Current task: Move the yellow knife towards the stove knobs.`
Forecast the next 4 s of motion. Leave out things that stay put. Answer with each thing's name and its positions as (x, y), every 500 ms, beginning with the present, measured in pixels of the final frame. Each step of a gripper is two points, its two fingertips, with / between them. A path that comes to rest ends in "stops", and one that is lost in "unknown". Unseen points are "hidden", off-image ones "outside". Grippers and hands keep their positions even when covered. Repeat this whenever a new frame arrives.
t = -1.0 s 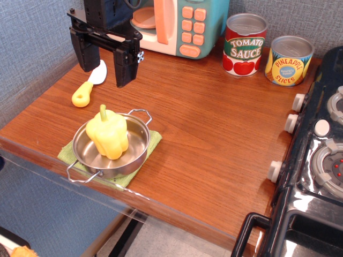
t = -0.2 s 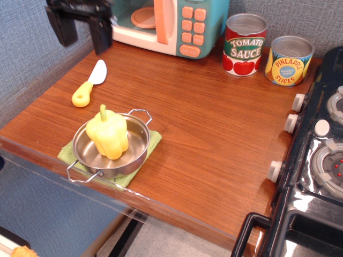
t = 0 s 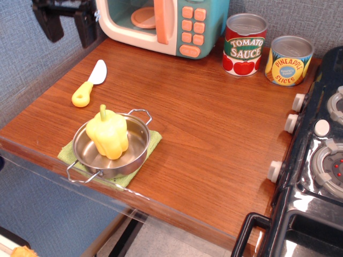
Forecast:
toy knife with yellow handle: (90, 84) (90, 84) (90, 84) (92, 82) (100, 72) (156, 66) (210, 161) (213, 164) (217, 168)
black robot gripper: (56, 40)/(88, 47) (61, 69)/(92, 74) (67, 97)/(96, 102) (75, 93)/(94, 98) (80, 81)/(100, 86) (133, 80)/(156, 86) (185, 175)/(208, 186) (186, 177)/(218, 191) (187, 179)/(227, 197)

